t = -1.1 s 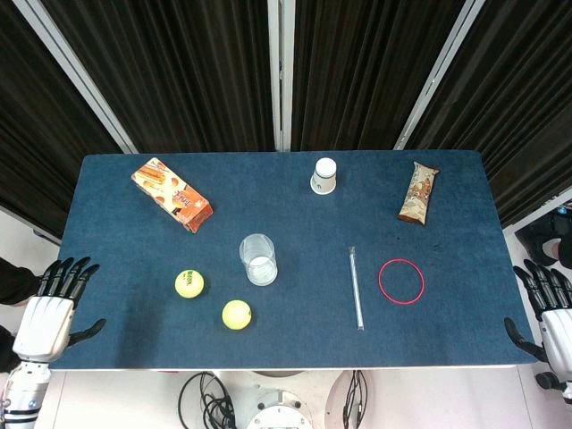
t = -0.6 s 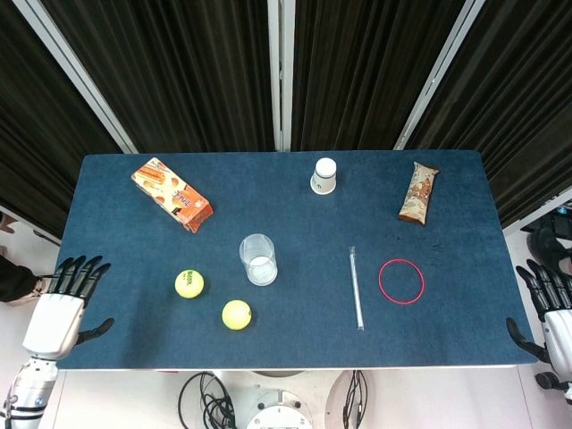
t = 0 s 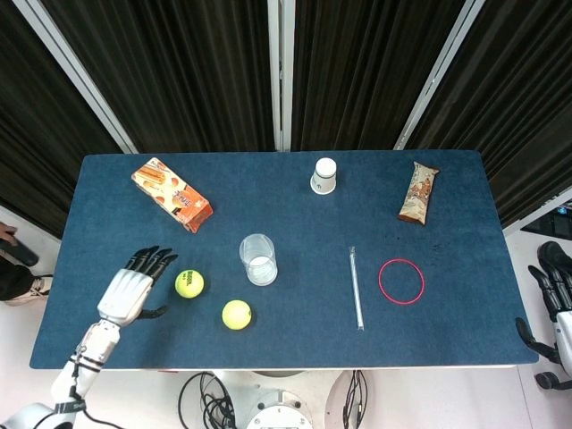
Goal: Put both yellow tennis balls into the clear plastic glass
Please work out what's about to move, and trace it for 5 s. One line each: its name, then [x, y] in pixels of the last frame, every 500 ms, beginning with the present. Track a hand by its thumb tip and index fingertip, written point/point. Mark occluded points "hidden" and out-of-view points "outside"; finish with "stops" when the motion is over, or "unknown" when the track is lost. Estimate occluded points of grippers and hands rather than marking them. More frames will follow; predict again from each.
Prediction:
yellow tennis ball: [189, 283] [189, 283] [186, 280] [187, 264] [215, 251] [238, 247] [249, 248] [256, 263] [259, 269] stops
left robot hand: [167, 307]/[178, 256] [188, 304]/[201, 256] [189, 297]/[197, 265] [191, 282]/[198, 250] [221, 270]/[226, 235] [242, 265]/[248, 231] [253, 266]/[261, 230] [251, 271]/[261, 216] [215, 302]/[223, 250] [213, 328]/[226, 284] [237, 339]/[256, 300]
right robot hand: [518, 319]/[529, 266] [524, 316]/[535, 265] [527, 317]/[539, 265] [527, 317]/[540, 266] [529, 317]/[542, 266] [531, 315]/[542, 264] [531, 314]/[542, 264] [531, 314]/[542, 264] [526, 315]/[537, 264] [528, 317]/[538, 265] [537, 320]/[545, 267]

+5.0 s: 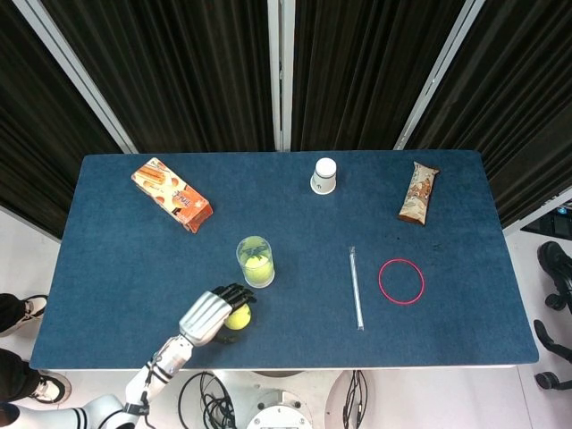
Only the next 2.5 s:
yellow tennis ball: [236, 315] [235, 316] [221, 283] [246, 251] [256, 252] [254, 262]
left robot hand: [237, 339]/[256, 300] [238, 332]/[250, 305] [224, 300]/[234, 269] [256, 267]/[260, 237] [265, 267]/[270, 238] [266, 266]/[276, 212]

